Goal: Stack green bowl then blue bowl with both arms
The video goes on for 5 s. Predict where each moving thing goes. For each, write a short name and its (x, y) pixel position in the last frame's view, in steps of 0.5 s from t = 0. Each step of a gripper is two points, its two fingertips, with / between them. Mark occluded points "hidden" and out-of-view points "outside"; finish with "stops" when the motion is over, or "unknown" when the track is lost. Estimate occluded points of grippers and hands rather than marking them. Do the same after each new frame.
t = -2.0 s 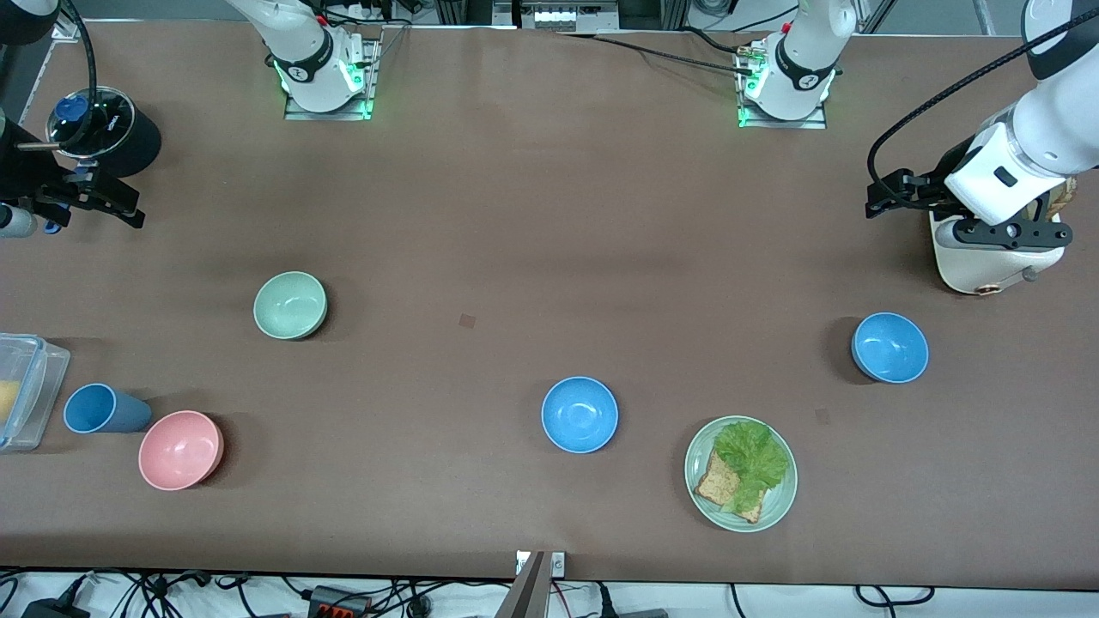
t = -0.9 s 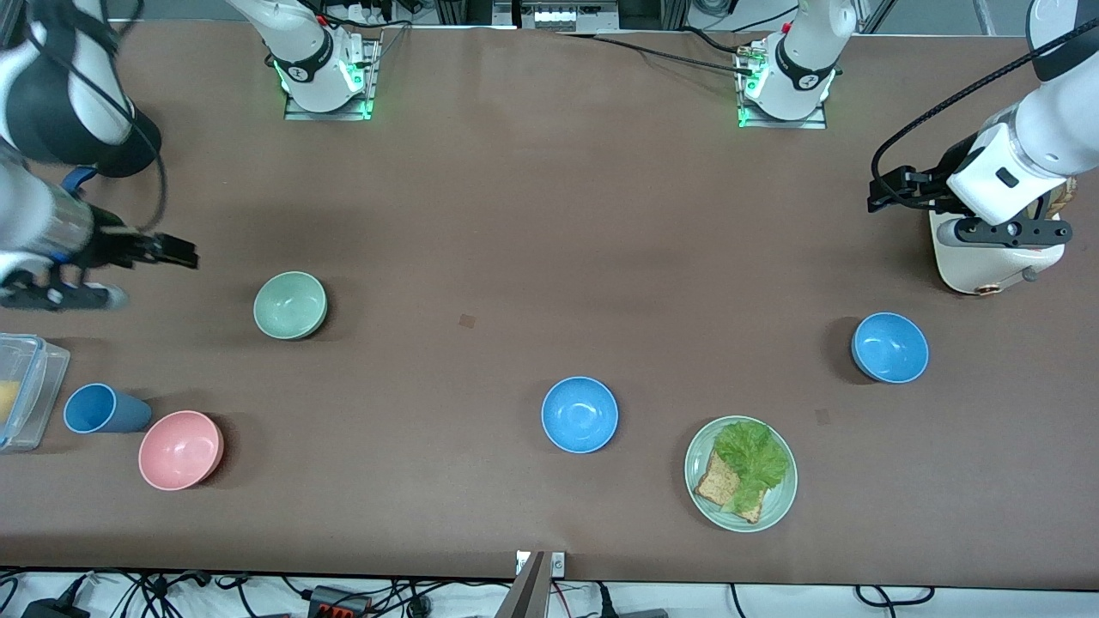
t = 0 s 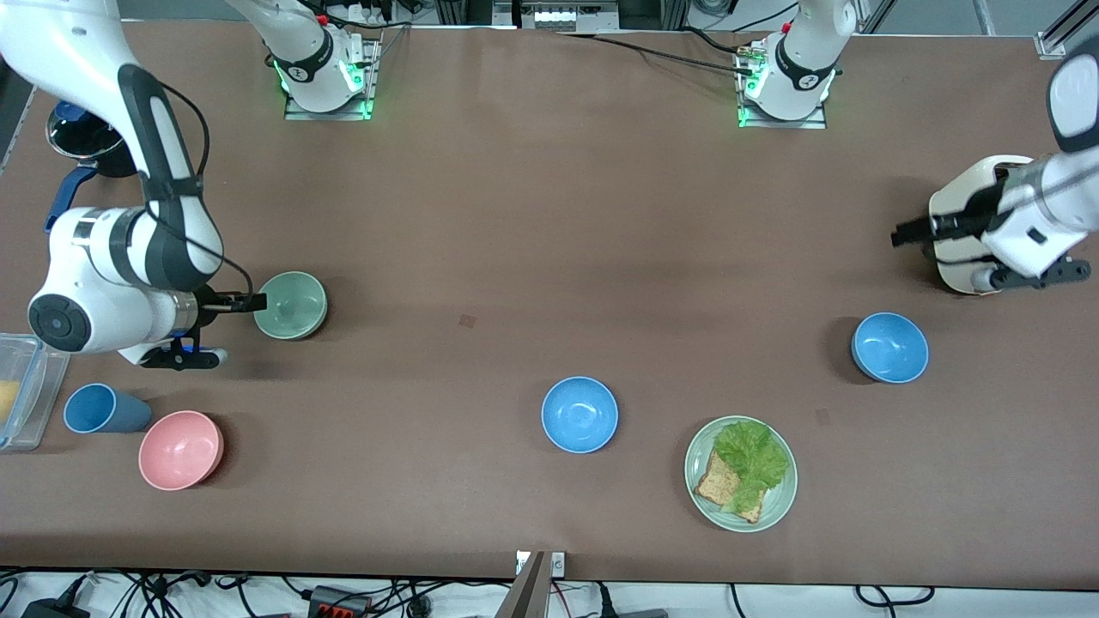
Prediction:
green bowl: (290, 306) (290, 306) (291, 307) (313, 305) (415, 285) (529, 263) (541, 260) (554, 258) stops
blue bowl: (890, 347) (890, 347) (890, 347) (890, 347) (890, 347) (888, 343) (884, 333) (880, 324) (865, 309) (831, 288) (773, 269)
robot's left gripper: (895, 241)/(949, 235) (908, 294)/(958, 286) (909, 316)/(956, 312) (893, 322)/(938, 318) (889, 329)/(931, 330) (896, 334)/(924, 336) (904, 335)/(918, 336) (909, 334)/(911, 334) (903, 323)/(905, 324) (876, 301)/(878, 302) (801, 270)/(803, 271)
robot's right gripper: (213, 297)/(261, 298) (240, 302)/(272, 304) (253, 302)/(270, 304) (266, 305)/(268, 305) (376, 285)/(378, 285) (525, 262)/(527, 262) (544, 265)/(545, 265) (531, 257)/(533, 257) (523, 255)/(542, 257) (450, 276)/(502, 288) (298, 312)/(351, 332)

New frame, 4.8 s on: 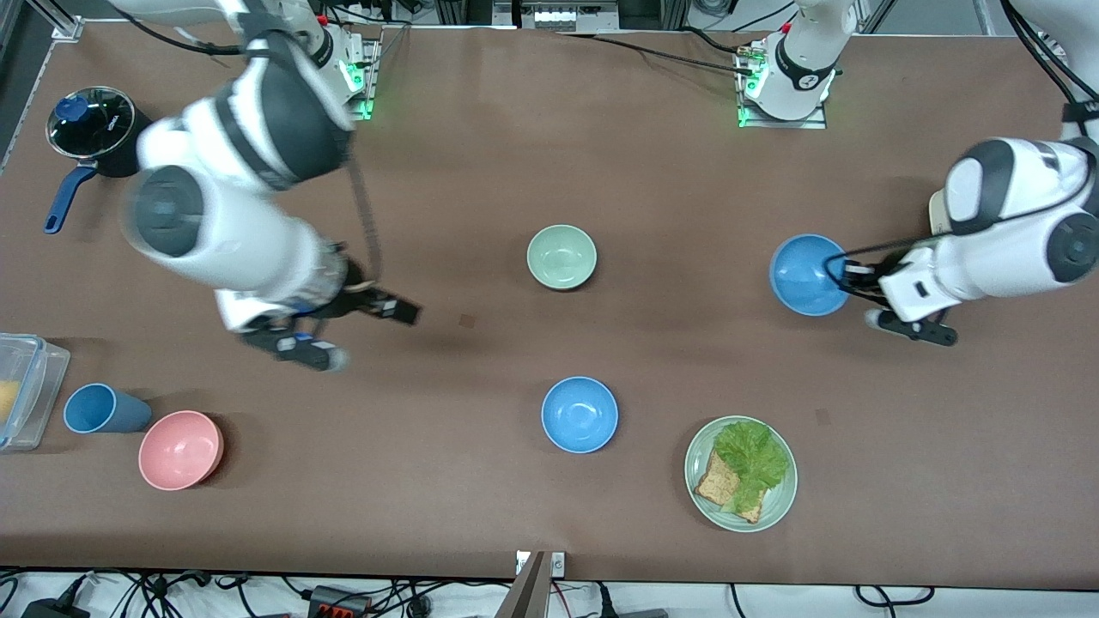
blue bowl: (811, 275) (711, 261) (612, 247) (565, 242) (560, 244) stops
robot's left gripper: (840, 284)/(842, 285) (717, 250)/(719, 250) (629, 239)/(631, 239) (592, 229)/(594, 228) (590, 236)/(592, 235) (591, 239)/(594, 238) (587, 246)/(604, 240) (616, 264)/(634, 257) (658, 284)/(695, 275) (729, 297)/(784, 301) (847, 289)/(904, 294)
robot's right gripper: (354, 301)/(407, 319) (206, 317)/(263, 332) (45, 304)/(114, 309) (33, 261)/(103, 263) (57, 237)/(126, 240) (69, 230)/(136, 232) (72, 231)/(139, 230) stops

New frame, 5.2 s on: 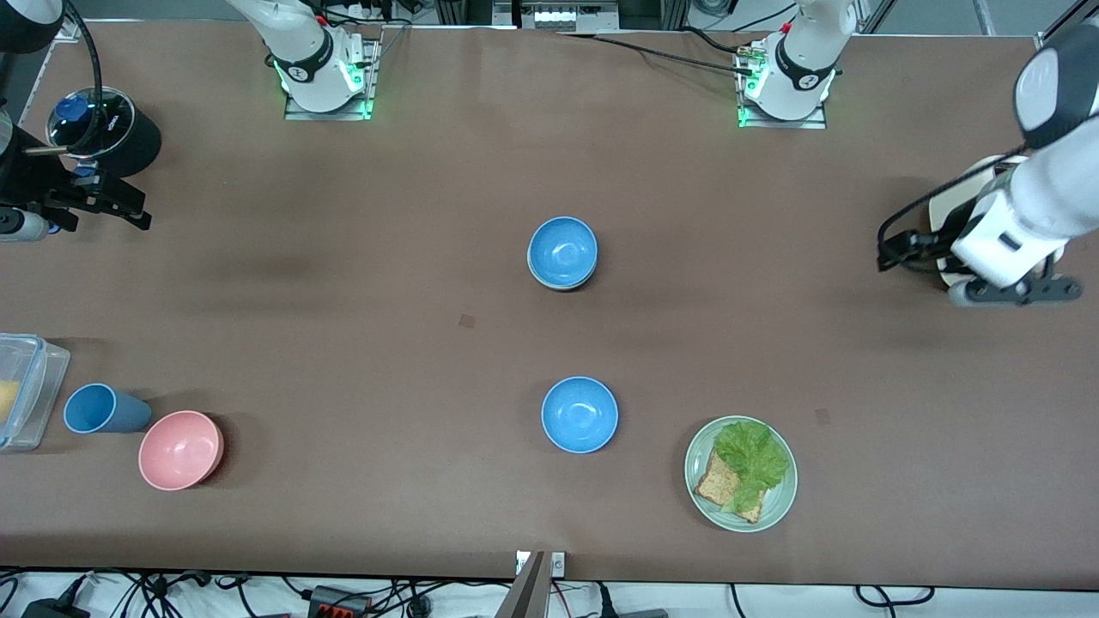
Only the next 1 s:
robot's left gripper: (881, 266)/(942, 264) (915, 212)/(977, 205) (889, 217)/(951, 215)

